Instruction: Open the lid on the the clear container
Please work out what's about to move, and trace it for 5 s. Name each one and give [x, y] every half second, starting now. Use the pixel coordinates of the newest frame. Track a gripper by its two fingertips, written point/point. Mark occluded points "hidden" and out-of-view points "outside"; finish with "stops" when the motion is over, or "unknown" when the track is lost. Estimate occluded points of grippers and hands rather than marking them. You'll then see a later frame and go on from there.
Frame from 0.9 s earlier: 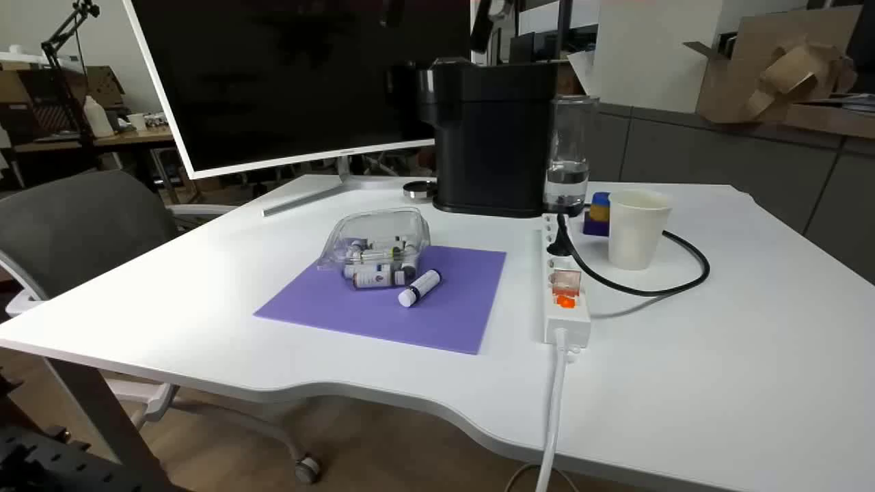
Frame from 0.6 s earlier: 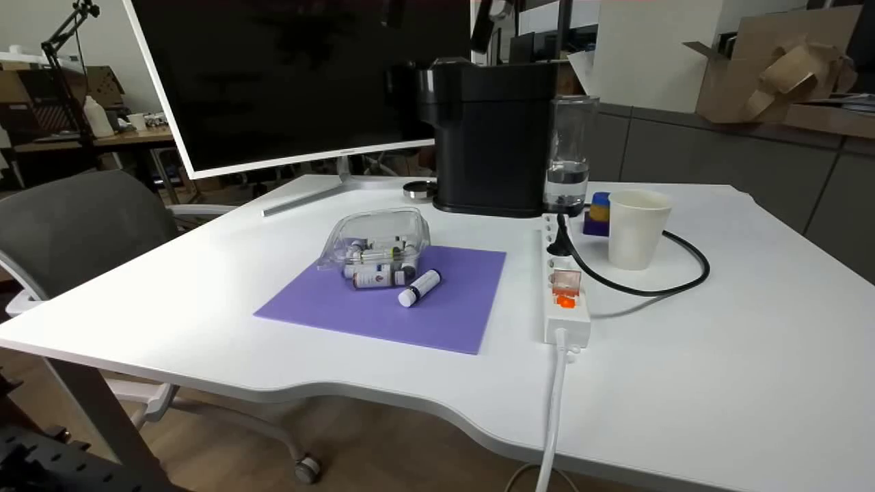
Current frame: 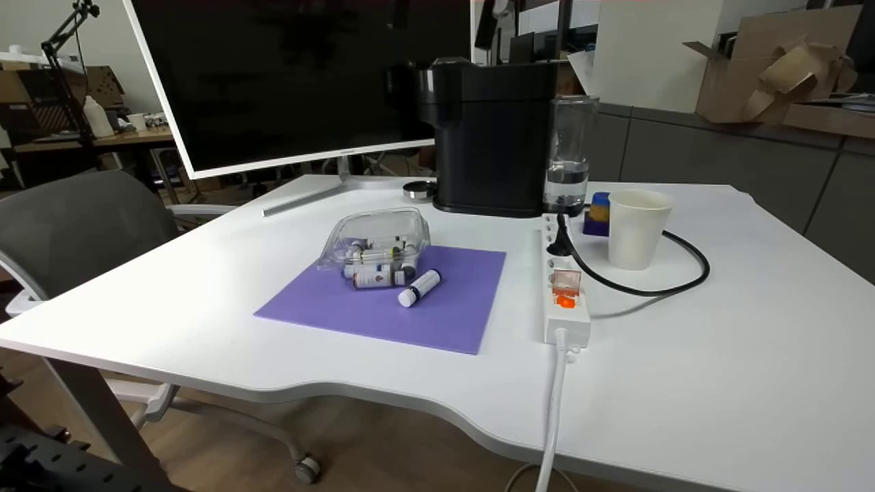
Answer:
clear plastic container lid: [376, 234] [376, 234] [376, 234] [376, 234] [376, 234] [375, 233] [375, 233] [376, 235] [377, 233] [378, 225] [383, 217]
black robot gripper: [398, 27]/[483, 49] [390, 96]/[467, 73] [375, 180]/[440, 146] [352, 238]/[414, 202] [349, 245]/[407, 205] [326, 260]/[378, 219] [312, 269]/[359, 225] [313, 267]/[358, 222] [317, 265]/[360, 220] [325, 251]/[370, 206] [339, 228]/[385, 184]

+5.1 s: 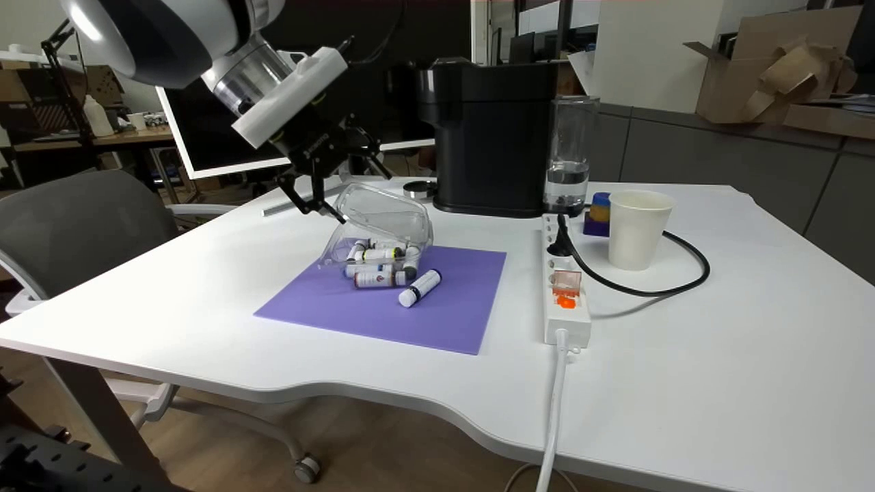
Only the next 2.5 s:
clear plastic container lid: [384, 215] [397, 197] [423, 189] [475, 225] [487, 238] [487, 238]
black robot gripper: [343, 221]/[390, 178] [373, 184]/[423, 143] [406, 159]/[459, 117] [421, 156]/[485, 125] [416, 158]/[485, 139] [401, 162]/[477, 145]

